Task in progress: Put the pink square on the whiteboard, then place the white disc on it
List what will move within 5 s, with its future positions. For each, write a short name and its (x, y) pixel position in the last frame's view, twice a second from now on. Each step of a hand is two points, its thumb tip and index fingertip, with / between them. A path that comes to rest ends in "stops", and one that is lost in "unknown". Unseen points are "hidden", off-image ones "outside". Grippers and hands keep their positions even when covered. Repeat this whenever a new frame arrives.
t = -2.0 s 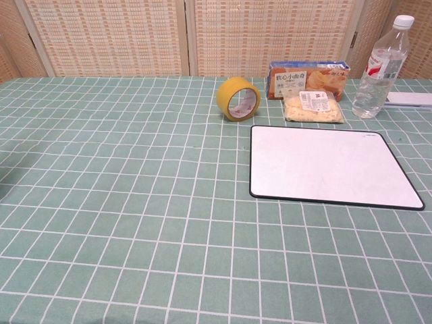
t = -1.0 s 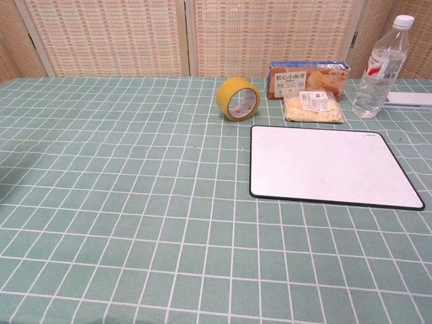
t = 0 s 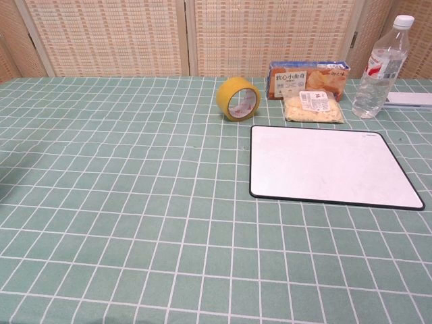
pink patterned square card: hidden hidden hidden hidden (388, 132) (344, 140) (330, 151) stops
right robot hand: outside outside outside outside (394, 145)/(396, 124) (347, 152)/(351, 134) (337, 154)/(333, 110) (348, 152)/(342, 102) outside outside outside

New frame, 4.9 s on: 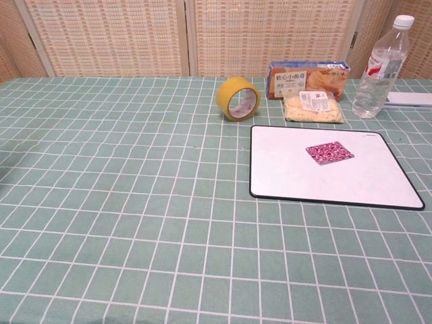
white disc: hidden hidden hidden hidden hidden hidden hidden (411, 144) (347, 132) (339, 141) (334, 148)
right robot hand: outside outside outside outside outside outside outside (412, 152)/(410, 138) (348, 140)/(346, 127) (340, 148)/(338, 135) (337, 153)/(325, 126)

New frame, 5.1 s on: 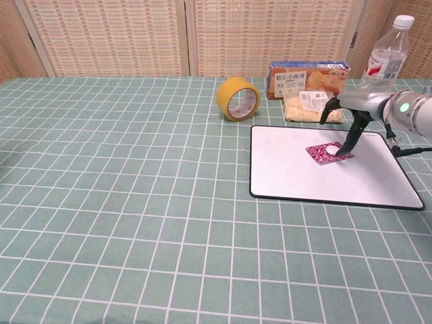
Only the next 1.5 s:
right robot hand: (336, 155)/(322, 123) (427, 149)/(410, 101) outside outside

